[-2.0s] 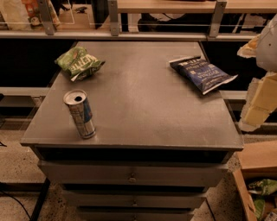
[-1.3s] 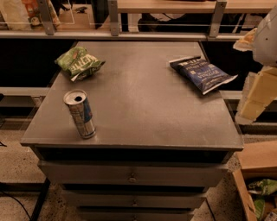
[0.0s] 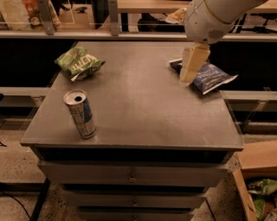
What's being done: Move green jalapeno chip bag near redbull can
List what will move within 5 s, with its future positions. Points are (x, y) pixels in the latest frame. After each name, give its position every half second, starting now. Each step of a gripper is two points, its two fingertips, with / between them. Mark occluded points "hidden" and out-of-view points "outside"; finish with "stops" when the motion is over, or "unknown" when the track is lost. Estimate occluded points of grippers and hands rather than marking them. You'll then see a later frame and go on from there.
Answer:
robot gripper with tan fingers: (166, 20)/(184, 84) (160, 16)/(179, 81) (141, 3)/(161, 69) (111, 2)/(139, 64) (90, 6)/(120, 65) (86, 12)/(111, 68) (87, 18)/(108, 72) (85, 22)/(106, 75) (84, 25)/(105, 79) (84, 36)/(98, 71) (88, 52)/(91, 61)

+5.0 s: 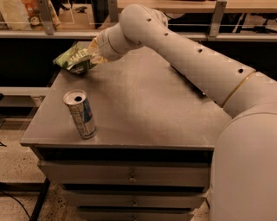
green jalapeno chip bag: (77, 59) (77, 60) (78, 60) (79, 61) (81, 65) (83, 70) (86, 77) (91, 81) (95, 85) (99, 88) (103, 91)
robot gripper with tan fingers: (88, 52)/(91, 61) (89, 54)/(92, 62) (91, 56)/(93, 62) (92, 58)/(94, 63) (95, 62)/(97, 67) (100, 68)/(102, 73) (106, 76)/(109, 82) (113, 84)/(115, 89) (117, 87)/(119, 92) (120, 88)/(122, 93) (122, 89)/(125, 94)

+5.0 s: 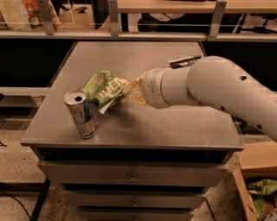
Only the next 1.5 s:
green jalapeno chip bag: (103, 91) (105, 93) (107, 95) (110, 98)
robot gripper with tan fingers: (122, 89)/(125, 94) (123, 92)/(126, 97) (123, 90)/(128, 103) (123, 86)/(131, 109)

